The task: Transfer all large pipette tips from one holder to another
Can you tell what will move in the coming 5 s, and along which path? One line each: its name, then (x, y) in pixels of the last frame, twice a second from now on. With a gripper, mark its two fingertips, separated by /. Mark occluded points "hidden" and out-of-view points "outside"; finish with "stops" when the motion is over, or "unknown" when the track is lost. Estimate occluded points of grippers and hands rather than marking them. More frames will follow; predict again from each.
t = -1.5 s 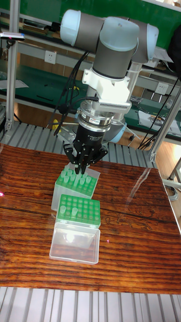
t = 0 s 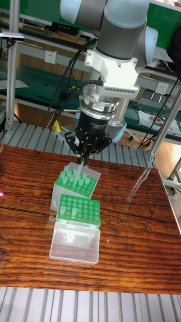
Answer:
large translucent pipette tip: (78, 175) (80, 171) (82, 167) (84, 166) (87, 175) (89, 184) (91, 190) (91, 192) (92, 193) (92, 194) (91, 195)
black two-finger gripper: (80, 164)/(85, 164) (82, 159)/(88, 159) (84, 155)/(90, 155) (86, 153)/(92, 153) (88, 160)/(95, 160) (91, 168)/(98, 168) (93, 173)/(99, 173) (93, 175)/(100, 175) (93, 177)/(100, 177) (93, 178)/(100, 178) (93, 179)/(99, 178)

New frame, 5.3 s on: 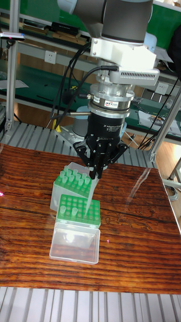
large translucent pipette tip: (91, 195) (91, 196) (91, 197) (88, 207) (85, 218) (84, 224) stops
black two-finger gripper: (93, 179)/(99, 179) (92, 180)/(99, 180) (92, 181)/(98, 181) (91, 181)/(99, 180) (91, 180)/(99, 179) (86, 179)/(95, 178) (76, 179)/(84, 178) (66, 178)/(73, 177) (62, 180)/(70, 180) (60, 182)/(68, 181) (62, 181)/(70, 181)

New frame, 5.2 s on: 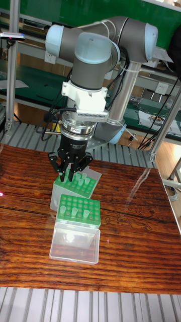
large translucent pipette tip: (62, 190) (62, 190) (62, 190) (62, 190) (62, 190) (62, 190) (63, 188) (64, 186) (64, 184) (65, 181) (67, 176)
black two-finger gripper: (62, 181)/(70, 181) (62, 182)/(70, 181) (61, 182)/(69, 182) (61, 182)/(69, 182) (62, 182)/(68, 182) (62, 181)/(68, 181) (63, 179)/(69, 179) (64, 177)/(70, 177) (65, 174)/(71, 174) (67, 170)/(72, 170) (69, 164)/(74, 164)

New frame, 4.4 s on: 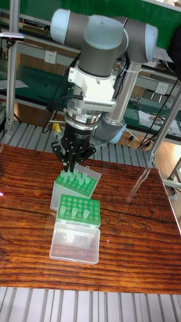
large translucent pipette tip: (65, 182) (66, 177) (68, 171) (72, 169) (80, 171) (88, 172) (94, 177) (99, 188) (101, 195) stops
black two-finger gripper: (66, 172)/(71, 172) (68, 165)/(74, 165) (70, 158)/(76, 159) (74, 155)/(80, 155) (82, 155)/(88, 155) (89, 156)/(95, 156) (95, 160)/(102, 160) (101, 170)/(107, 170) (104, 178)/(110, 178) (104, 181)/(111, 180) (105, 180)/(111, 180)

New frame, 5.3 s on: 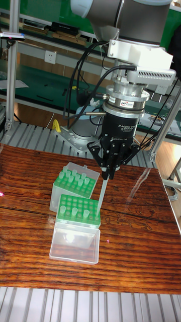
large translucent pipette tip: (103, 196) (102, 196) (102, 197) (102, 198) (102, 198) (102, 199) (100, 208) (97, 220) (95, 227) stops
black two-finger gripper: (105, 180)/(111, 179) (105, 181)/(111, 180) (105, 181)/(111, 181) (105, 182)/(111, 182) (104, 183)/(111, 182) (104, 183)/(111, 182) (102, 180)/(110, 179) (100, 176)/(107, 175) (96, 174)/(103, 173) (91, 175)/(97, 174) (88, 176)/(94, 176)

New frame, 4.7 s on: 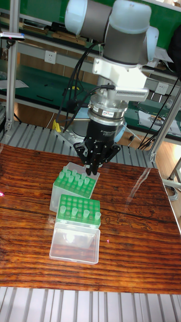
black two-finger gripper: (88, 175)/(95, 175) (87, 177)/(94, 176) (86, 179)/(93, 178) (85, 181)/(92, 180) (86, 180)/(93, 179) (87, 180)/(94, 178) (88, 179)/(95, 178) (87, 181)/(94, 179) (86, 183)/(93, 181) (85, 184)/(93, 182) (86, 184)/(92, 182)

